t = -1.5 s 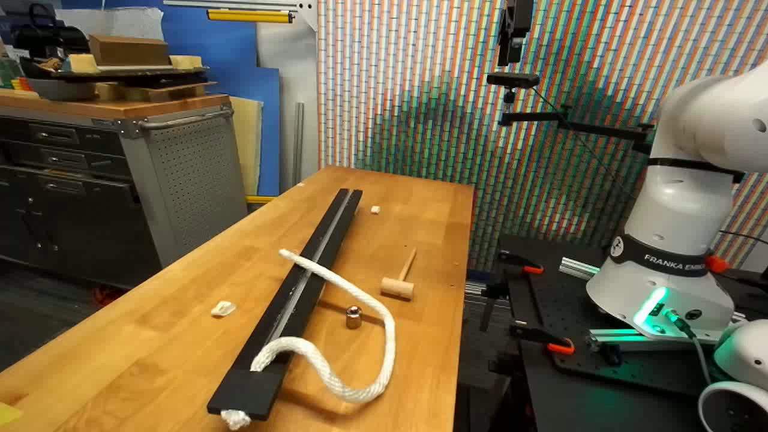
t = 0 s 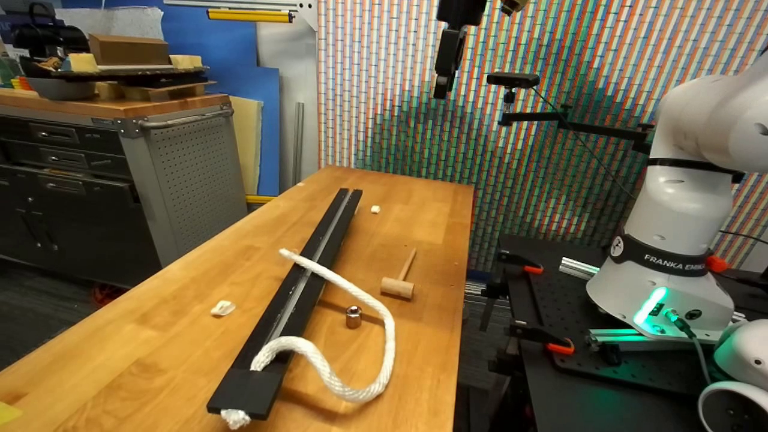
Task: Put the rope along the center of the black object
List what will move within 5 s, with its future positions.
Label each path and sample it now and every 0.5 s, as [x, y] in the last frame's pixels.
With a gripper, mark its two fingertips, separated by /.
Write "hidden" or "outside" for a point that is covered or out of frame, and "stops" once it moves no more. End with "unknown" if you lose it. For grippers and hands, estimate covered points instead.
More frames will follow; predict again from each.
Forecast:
white rope: [334, 340] [334, 340] [334, 340] [334, 340] [334, 340] [334, 340] [333, 339] [332, 339] [329, 325] [319, 304] [311, 296]
small metal cylinder weight: [353, 317] [353, 317] [353, 317] [353, 317] [353, 317] [353, 317] [353, 317] [353, 317] [353, 317] [341, 311] [326, 305]
gripper: [446, 90]/[440, 98] [400, 130]/[386, 145] [362, 174]/[340, 191] [336, 201]/[311, 222] [332, 227]/[308, 251] [328, 246]/[304, 272] [321, 262]/[309, 275] [314, 266]/[312, 268] [313, 244]/[311, 246] [321, 194]/[318, 195] [345, 166]/[343, 167]

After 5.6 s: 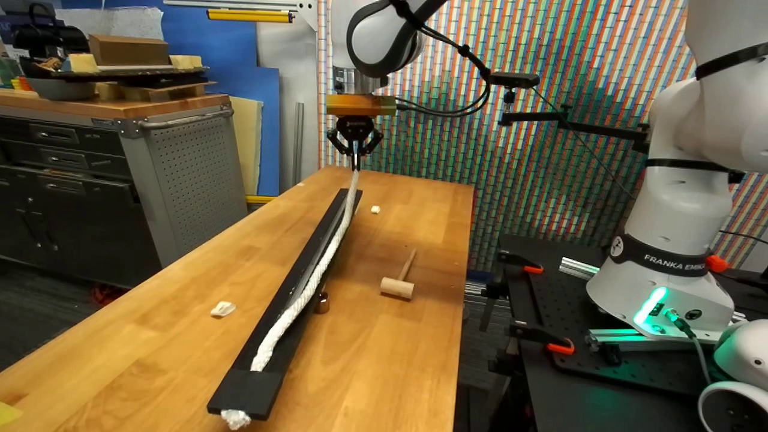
gripper: [358, 169]/[355, 169] [355, 181]/[352, 181] [354, 178]/[352, 178] [352, 186]/[350, 186] [351, 197]/[348, 197] [354, 201]/[351, 201] [347, 199]/[345, 199] [346, 200]/[343, 200] [347, 199]/[345, 199] [348, 199]/[344, 199] [359, 197]/[338, 197]

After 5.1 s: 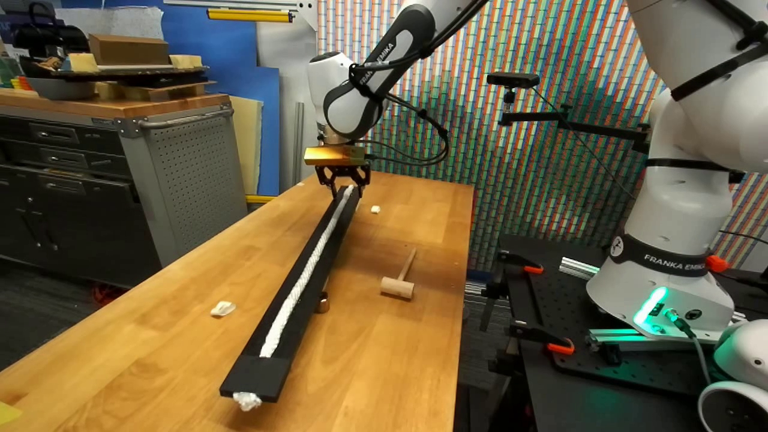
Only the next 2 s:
gripper: [360, 196]/[337, 196] [357, 178]/[325, 176] [360, 150]/[324, 151] [381, 131]/[349, 136] [407, 122]/[385, 131]

